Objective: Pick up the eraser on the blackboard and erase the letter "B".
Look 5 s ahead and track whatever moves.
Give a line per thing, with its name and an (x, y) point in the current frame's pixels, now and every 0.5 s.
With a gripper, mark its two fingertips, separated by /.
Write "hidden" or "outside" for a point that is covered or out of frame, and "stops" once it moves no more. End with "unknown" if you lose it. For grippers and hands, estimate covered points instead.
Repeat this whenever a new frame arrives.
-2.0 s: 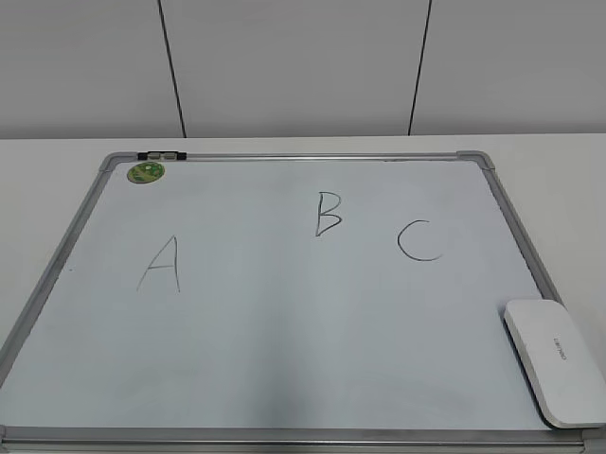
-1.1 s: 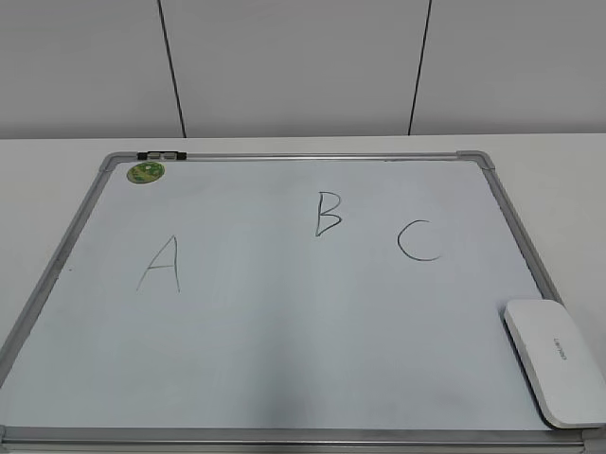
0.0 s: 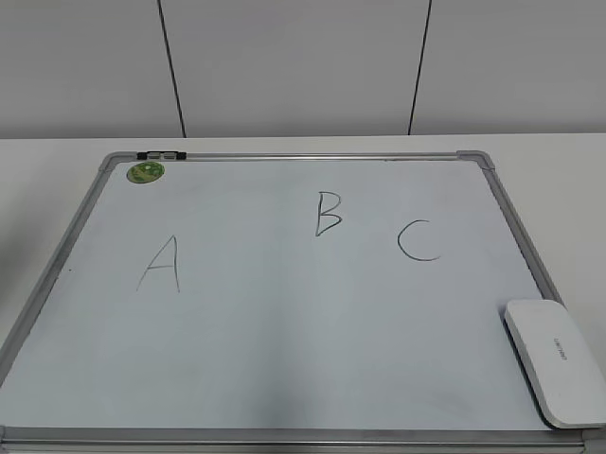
left gripper: outside (35, 250)/(1, 248) (47, 251)/(15, 250) (58, 262)/(26, 261) (61, 262)/(39, 262) (62, 263)/(48, 263) stops
right gripper: outside outside outside outside outside outside outside outside outside (566, 350)/(604, 346) (536, 362)/(604, 358)

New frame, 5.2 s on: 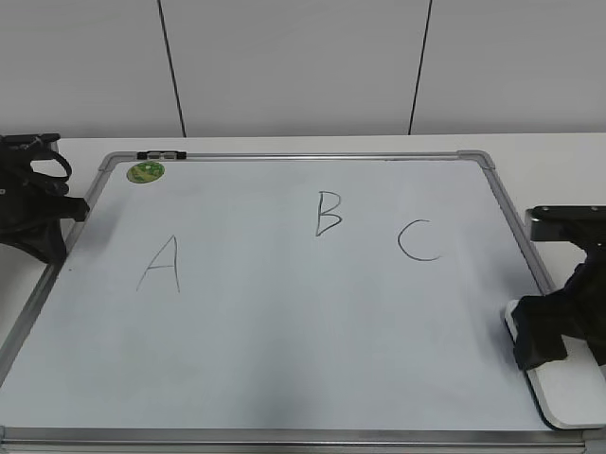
white rectangular eraser: (558, 362) (558, 362) (559, 347) (543, 258) (465, 201) (394, 189) (357, 193) (333, 204) (300, 216) (304, 214) (335, 202)
right gripper: (523, 368)/(604, 363) (522, 366)/(600, 359) (523, 350)/(601, 343) (506, 260)/(585, 254) (432, 202)/(499, 190) (365, 192)/(420, 178) (332, 196)/(381, 180) (310, 208)/(356, 189) (278, 221)/(323, 196) (281, 219)/(327, 196) (312, 207)/(358, 186)

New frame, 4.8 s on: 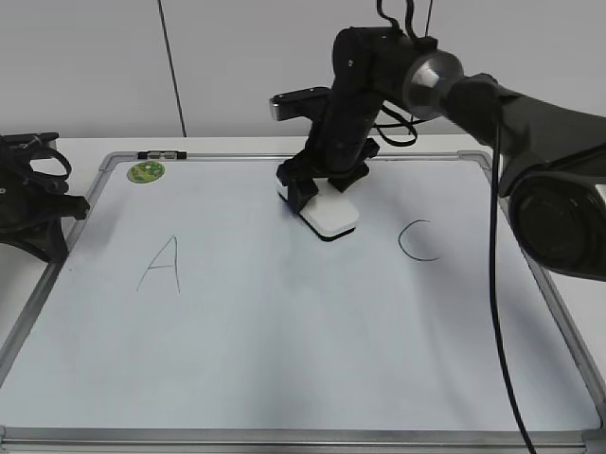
white rectangular eraser: (318, 207) (355, 198) (435, 205) (530, 239) (537, 242) (514, 241) (508, 243) stops
right gripper: (295, 212)/(341, 191) (332, 202)/(378, 182) (406, 213)/(463, 189) (495, 245)/(563, 230) (503, 241)/(571, 235) (484, 237)/(547, 234) (478, 235)/(537, 234) (502, 208)/(552, 207) (539, 169)/(578, 168) (576, 130)/(603, 128) outside

